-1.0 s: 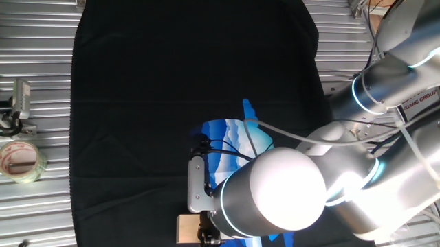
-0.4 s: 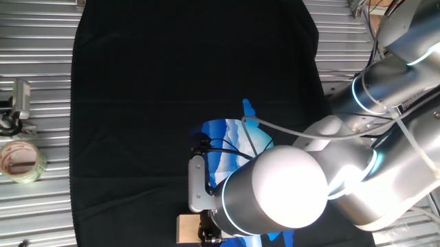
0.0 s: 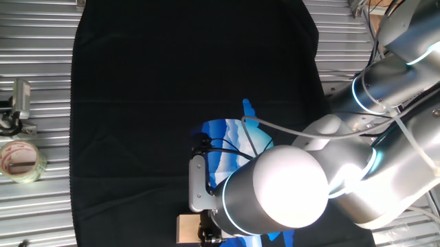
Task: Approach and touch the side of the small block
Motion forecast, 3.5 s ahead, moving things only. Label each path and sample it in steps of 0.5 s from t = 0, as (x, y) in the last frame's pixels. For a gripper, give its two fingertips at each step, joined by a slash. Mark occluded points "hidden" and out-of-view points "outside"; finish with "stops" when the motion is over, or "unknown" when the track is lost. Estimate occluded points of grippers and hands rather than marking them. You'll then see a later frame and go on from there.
gripper: (202, 240)/(201, 198) (202, 240)/(201, 198) (203, 238)/(200, 195) (203, 231)/(200, 196) (201, 227)/(199, 199) (197, 208)/(197, 203) (197, 203)/(197, 203) (197, 204)/(197, 204)

